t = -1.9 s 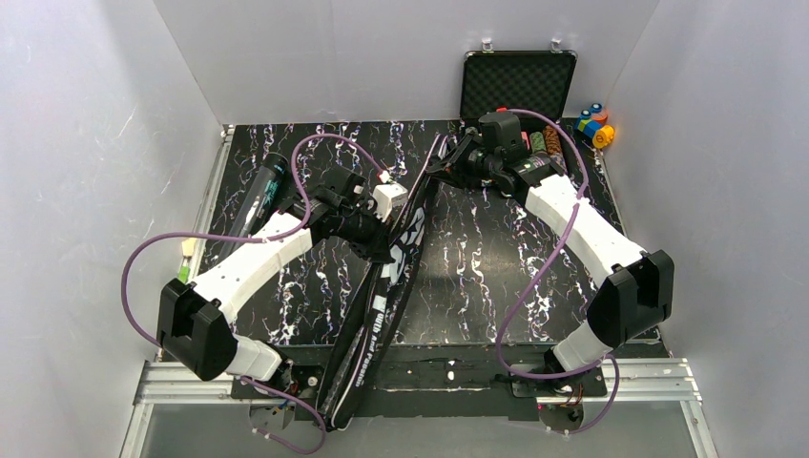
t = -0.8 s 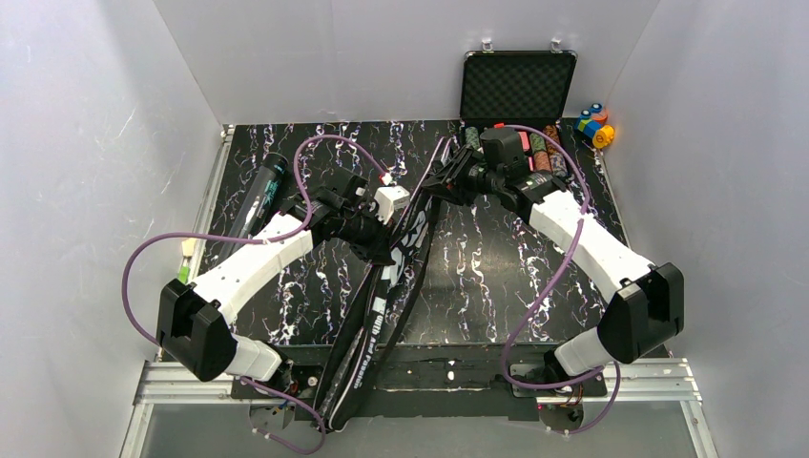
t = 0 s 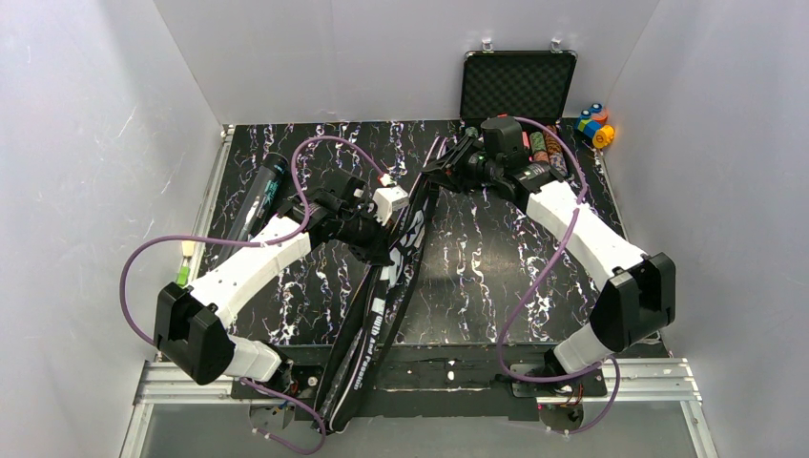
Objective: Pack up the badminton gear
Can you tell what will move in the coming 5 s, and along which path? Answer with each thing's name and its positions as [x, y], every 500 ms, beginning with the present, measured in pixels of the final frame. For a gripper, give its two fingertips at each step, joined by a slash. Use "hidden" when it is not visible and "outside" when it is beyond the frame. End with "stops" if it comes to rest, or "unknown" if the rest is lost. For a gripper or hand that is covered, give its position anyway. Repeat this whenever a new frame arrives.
right gripper: [422, 171]/[426, 176] [421, 170]/[425, 175] [421, 170]/[425, 175] [416, 191]/[420, 196] [413, 195]/[416, 200] [417, 176]/[421, 182] [418, 174]/[421, 180] [422, 175]/[426, 181] [427, 177]/[431, 182] [428, 177]/[431, 182] [422, 193]/[426, 198]

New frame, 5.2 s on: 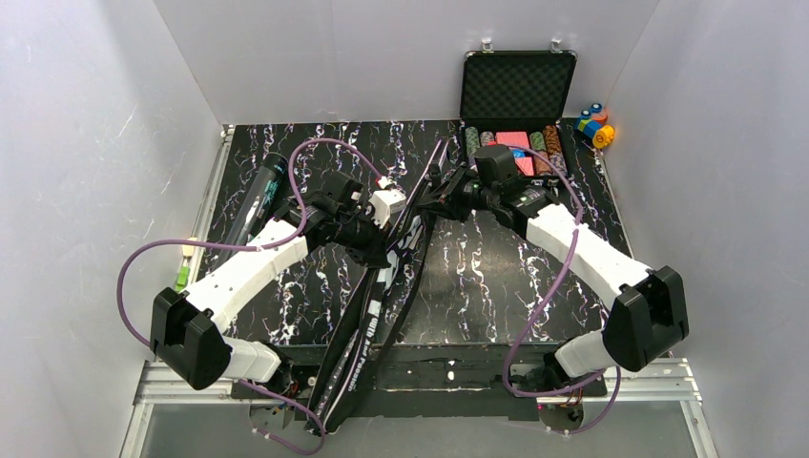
right gripper: [418, 204]/[422, 209] [428, 180]/[432, 188] [438, 171]/[444, 186] [438, 171]/[446, 186] [430, 178]/[436, 190] [425, 184]/[429, 192] [422, 186]/[426, 191] [422, 183]/[426, 188] [422, 182]/[426, 187] [420, 189]/[423, 194] [409, 211]/[412, 216]

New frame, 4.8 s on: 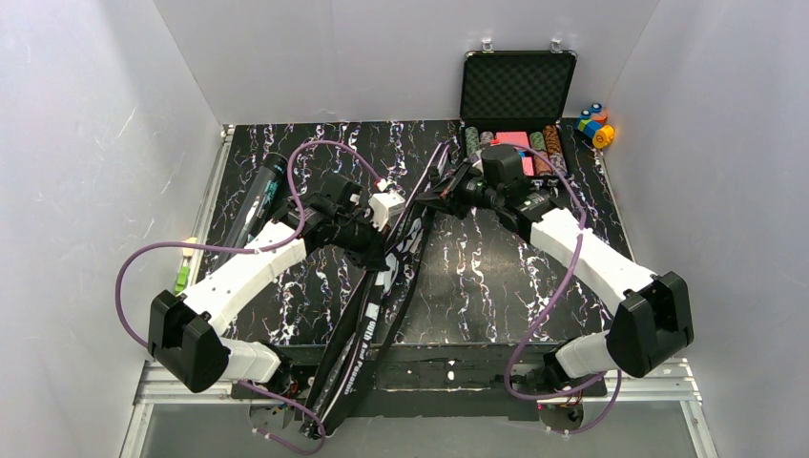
black racket bag: [374, 292] [375, 294] [374, 297] [374, 297] [374, 298] [381, 280] [389, 257] [391, 245] [396, 258] stops
left gripper: [379, 271]/[386, 266] [380, 272]/[387, 267] [377, 253]/[392, 248] [386, 231]/[398, 226] [391, 229]/[398, 225] [389, 210]/[395, 206] [385, 187]/[391, 181] [373, 174]/[379, 168] [366, 186]/[378, 182] [332, 218]/[357, 203] [362, 248]/[371, 226]
right gripper: [416, 197]/[420, 202] [398, 231]/[401, 236] [392, 244]/[396, 249] [390, 246]/[394, 251] [388, 246]/[392, 251] [388, 251]/[391, 256] [387, 259]/[391, 263] [392, 274]/[396, 278] [411, 292]/[414, 296] [419, 293]/[425, 297] [409, 290]/[415, 293]

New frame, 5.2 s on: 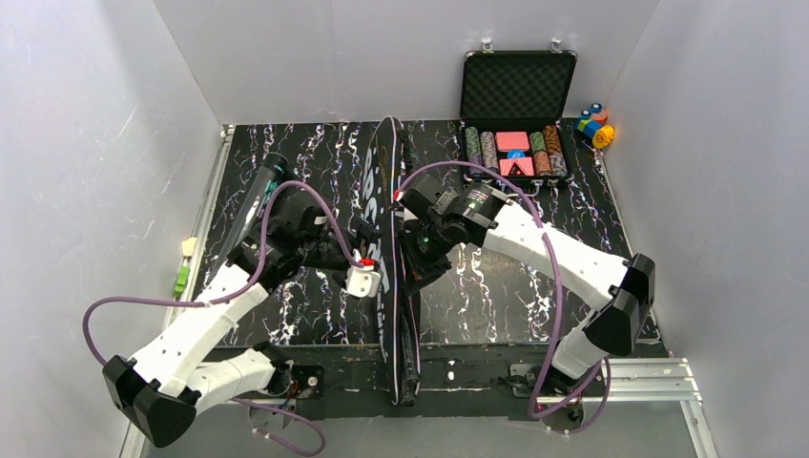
black racket bag: [393, 257] [391, 259] [391, 257] [391, 242] [385, 216] [379, 201] stops
black shuttlecock tube: [250, 218] [250, 218] [250, 218] [249, 218] [247, 218] [239, 214] [230, 210] stops
left gripper: [373, 258]/[377, 234] [378, 272]/[375, 258] [392, 270]/[388, 259] [398, 253]/[396, 244] [401, 226]/[401, 216] [399, 210]/[400, 201] [395, 205]/[394, 196] [392, 204]/[391, 194] stops
right gripper: [406, 288]/[412, 291] [401, 291]/[407, 293] [401, 292]/[407, 295] [417, 273]/[423, 277] [447, 237]/[454, 242] [496, 202]/[502, 211] [530, 190]/[535, 197] [535, 179]/[540, 185] [520, 178]/[524, 185] [514, 179]/[518, 186] [527, 164]/[530, 170]

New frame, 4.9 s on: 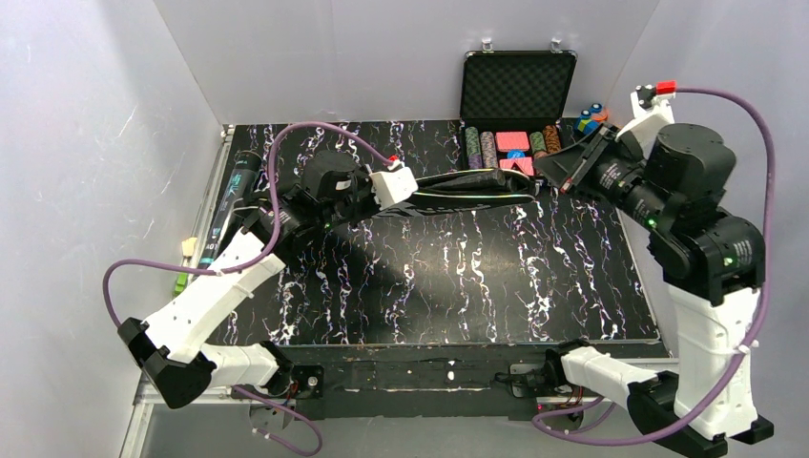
black racket bag: [383, 201] [383, 201] [383, 205] [383, 206] [383, 207] [384, 207] [386, 206] [392, 211] [397, 212] stops
left gripper: [388, 206]/[387, 196] [386, 206]/[384, 196] [388, 207]/[387, 197] [388, 206]/[387, 196] [390, 205]/[388, 195] [393, 202]/[391, 192] [397, 204]/[396, 194] [398, 204]/[395, 194] [400, 200]/[397, 190] stops
right gripper: [535, 161]/[538, 167] [493, 175]/[497, 182] [506, 182]/[510, 187] [501, 172]/[505, 178] [493, 178]/[497, 185] [471, 173]/[475, 181] [435, 186]/[439, 192] [439, 183]/[443, 190] [441, 186]/[445, 192] [435, 184]/[438, 191] [429, 181]/[433, 187]

